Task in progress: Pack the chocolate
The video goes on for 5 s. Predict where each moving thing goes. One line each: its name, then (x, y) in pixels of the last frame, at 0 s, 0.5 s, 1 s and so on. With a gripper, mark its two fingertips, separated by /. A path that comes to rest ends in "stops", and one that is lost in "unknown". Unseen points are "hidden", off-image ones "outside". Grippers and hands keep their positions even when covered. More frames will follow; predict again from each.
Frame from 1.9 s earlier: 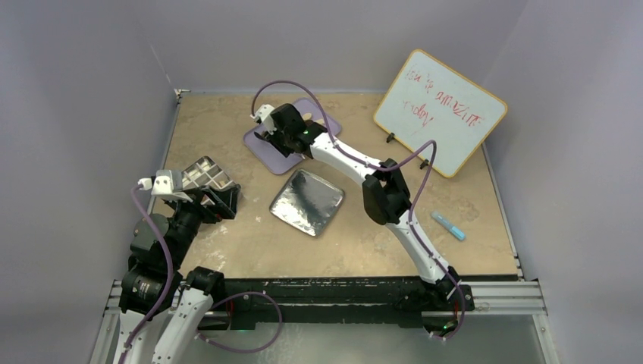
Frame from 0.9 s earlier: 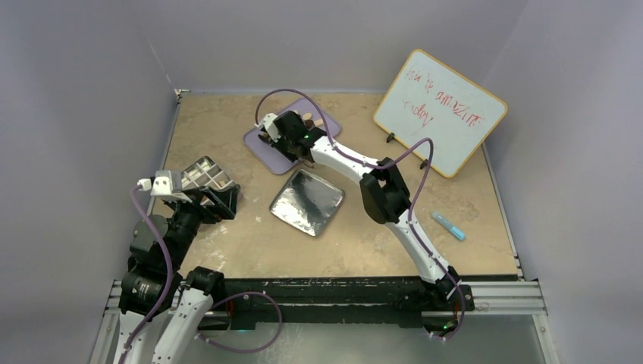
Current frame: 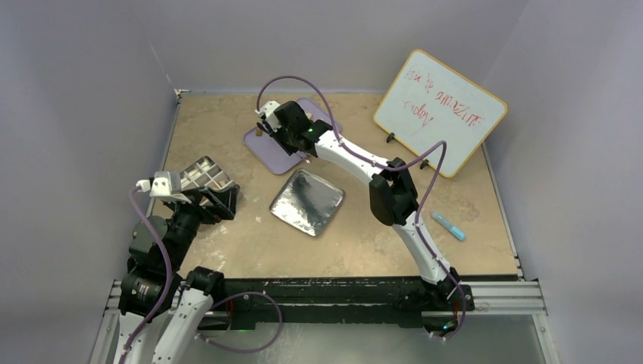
black-tipped metal tongs: (284, 144) (301, 154) (300, 157) (299, 169) (298, 178) (297, 179) (294, 181) (294, 184) stops
robot's left gripper: (206, 185)/(237, 184) (215, 184)/(242, 180) (245, 164)/(269, 155) (253, 156)/(276, 147) (247, 165)/(271, 156) (251, 160)/(272, 168) (275, 171)/(282, 198) (286, 173)/(288, 198) (287, 181)/(288, 188) stops
robot's right gripper: (286, 146)/(291, 141) (302, 157)/(307, 152) (302, 163)/(306, 159) (290, 174)/(294, 170) (293, 174)/(297, 170) (296, 175)/(300, 171) (296, 180)/(299, 176) (293, 184)/(297, 180) (290, 188)/(294, 183) (292, 194)/(299, 185) (288, 192)/(292, 187)

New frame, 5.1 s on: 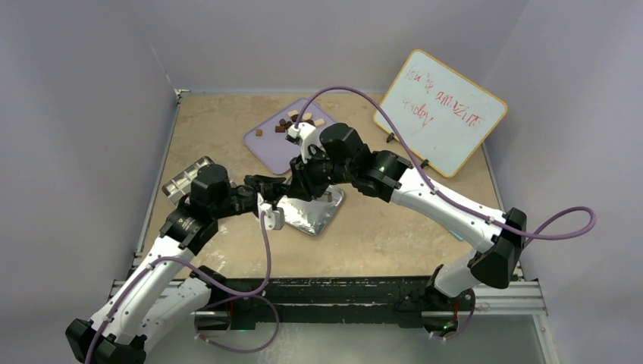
black-tipped metal tongs: (293, 188) (295, 179) (302, 160) (310, 141) (312, 135) (308, 133) (308, 135) (307, 138) (306, 140) (298, 142) (276, 147)
robot's left gripper: (286, 181)/(287, 189) (280, 173)/(288, 207) (243, 164)/(275, 172) (234, 178)/(265, 183) (237, 177)/(267, 183) (236, 176)/(266, 183) (235, 176)/(265, 183) (235, 176)/(265, 183) (234, 175)/(264, 182) (229, 175)/(258, 181) (213, 175)/(244, 179)
robot's right gripper: (288, 192)/(292, 187) (298, 180)/(302, 176) (309, 157)/(317, 152) (311, 142)/(318, 138) (313, 141)/(320, 137) (308, 139)/(315, 134) (308, 141)/(314, 136) (307, 142)/(313, 137) (311, 144)/(312, 143) (304, 146)/(305, 146) (282, 152)/(282, 152)

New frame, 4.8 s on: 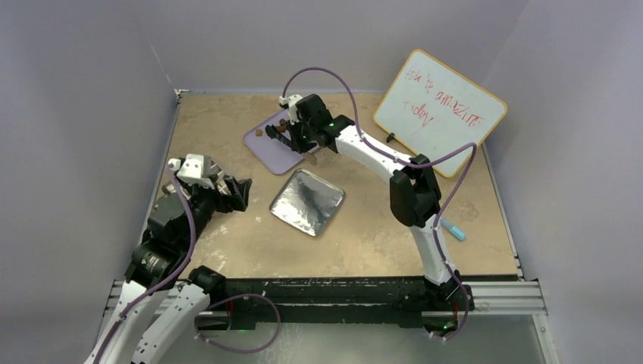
black-tipped metal tongs: (290, 143) (254, 154) (244, 167) (240, 173) (242, 172) (243, 169) (245, 166) (246, 163) (293, 143) (312, 136) (315, 137)
robot's left gripper: (219, 174)/(250, 179) (206, 175)/(238, 178) (198, 176)/(231, 178) stops
robot's right gripper: (293, 148)/(293, 148) (260, 156)/(260, 155) (247, 170)/(248, 169) (241, 176)/(243, 174) (240, 177)/(245, 172) (241, 175)/(245, 172) (240, 178)/(243, 175) (248, 166)/(251, 163) (296, 143)/(301, 140) (313, 141)/(321, 136) (317, 145)/(325, 140)

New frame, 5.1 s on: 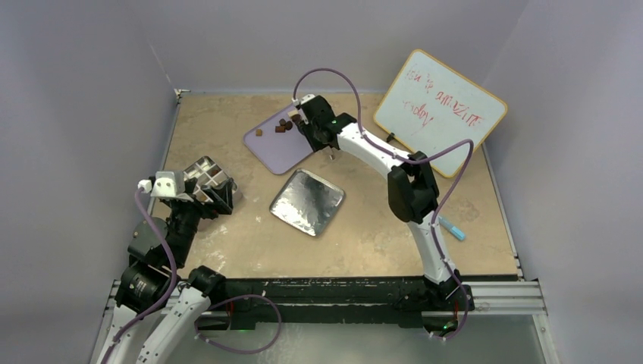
black-tipped metal tongs: (315, 138) (313, 139) (313, 140) (312, 140) (310, 140) (308, 141) (306, 143) (294, 151) (279, 157) (263, 162) (247, 167)
robot's right gripper: (316, 144)/(324, 139) (314, 146)/(322, 141) (315, 149)/(322, 144) (313, 147)/(320, 142) (311, 146)/(318, 141) (311, 147)/(318, 142) (310, 146)/(316, 142) (297, 155)/(301, 152) (282, 160)/(286, 157) (266, 167)/(270, 164) (245, 175)/(249, 172)

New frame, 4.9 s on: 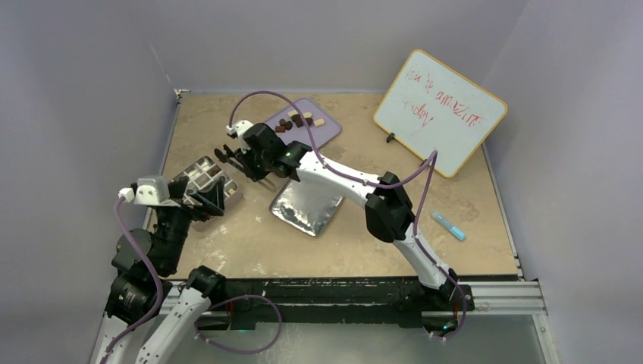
black-tipped metal tongs: (245, 168) (258, 161) (271, 155) (284, 148) (297, 142) (310, 135) (323, 132) (332, 137) (333, 148) stops
robot's left gripper: (188, 175)/(222, 175) (186, 175)/(219, 176) (185, 177)/(218, 177) (185, 177)/(218, 177) (187, 177)/(219, 177) (202, 178)/(233, 180) stops
robot's right gripper: (247, 174)/(251, 170) (231, 182)/(235, 178) (231, 192)/(236, 188) (229, 192)/(235, 186) (238, 176)/(244, 170) (281, 146)/(288, 140) (325, 138)/(333, 134) (330, 140)/(339, 136) (330, 141)/(339, 136) (330, 157)/(345, 148) (332, 153)/(345, 145)

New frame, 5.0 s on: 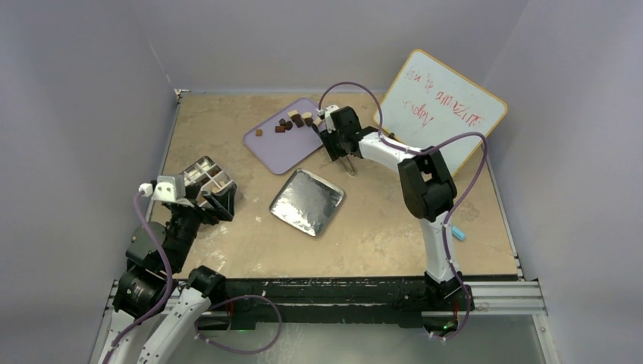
black-tipped metal tongs: (334, 149) (335, 149) (337, 146) (341, 136) (317, 152) (296, 167) (301, 172) (313, 162) (328, 145) (335, 142) (338, 145)
robot's left gripper: (202, 181)/(234, 184) (205, 181)/(236, 183) (206, 180)/(237, 183) (219, 181)/(249, 181) (245, 171)/(271, 169) (257, 157)/(282, 152) (253, 157)/(279, 150) (249, 163)/(276, 158) (240, 168)/(268, 173) (238, 178)/(266, 184) (237, 177)/(266, 183)
robot's right gripper: (333, 153)/(345, 146) (335, 154)/(346, 148) (338, 153)/(344, 150) (343, 144)/(348, 141) (317, 163)/(322, 159) (296, 173)/(300, 169) (300, 174)/(304, 170) (303, 172)/(308, 167) (325, 145)/(333, 140) (331, 140)/(340, 135) (333, 139)/(342, 134)

